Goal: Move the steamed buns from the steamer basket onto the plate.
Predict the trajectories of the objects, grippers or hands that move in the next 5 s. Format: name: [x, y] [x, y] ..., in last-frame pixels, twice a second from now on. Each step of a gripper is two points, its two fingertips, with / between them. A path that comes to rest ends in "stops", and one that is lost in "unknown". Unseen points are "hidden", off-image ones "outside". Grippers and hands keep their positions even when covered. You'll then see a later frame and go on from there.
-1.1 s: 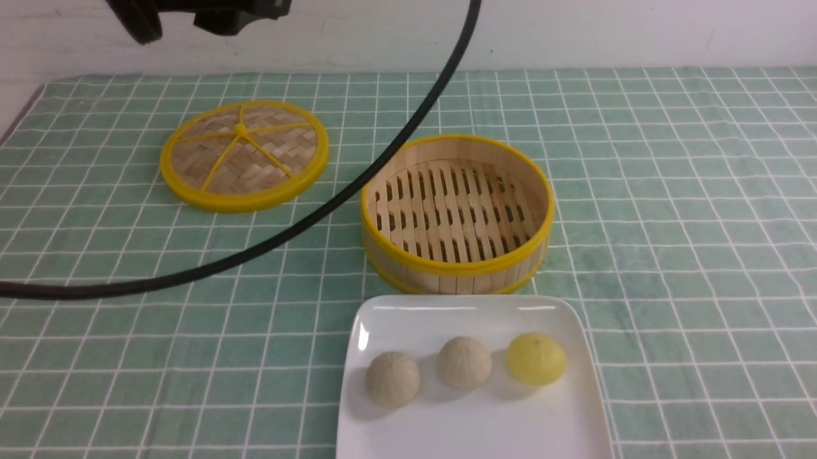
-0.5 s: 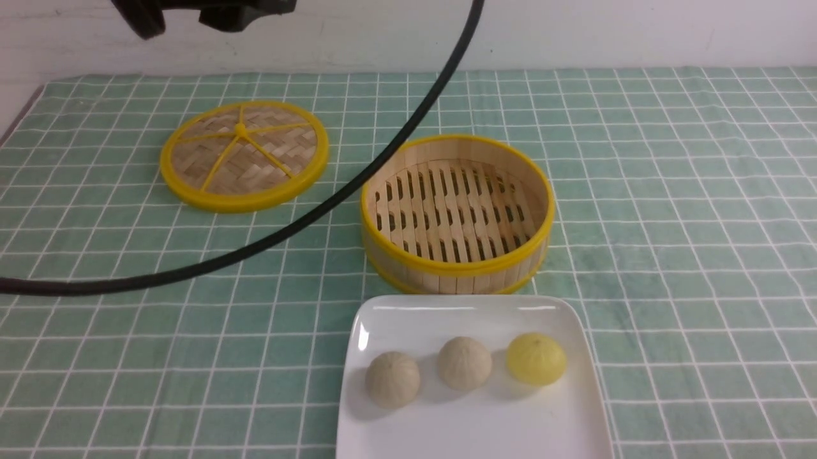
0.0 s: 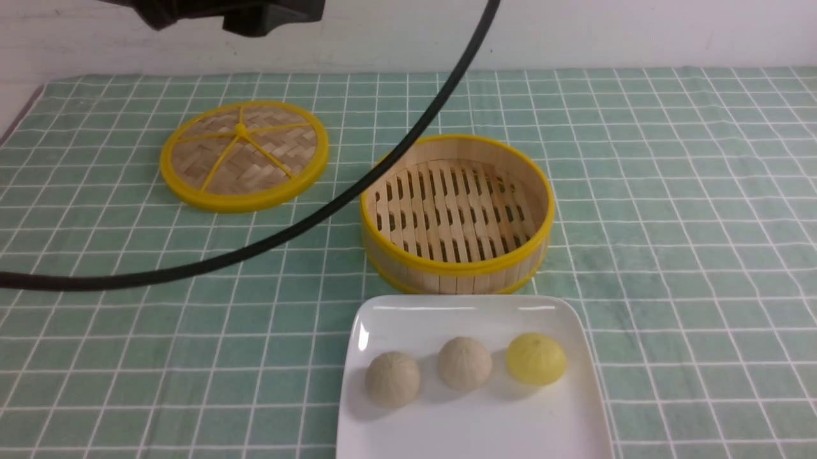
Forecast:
robot's left gripper: outside [198, 94]/[254, 117] [13, 333]/[80, 337] outside/[58, 424] outside outside outside outside stops

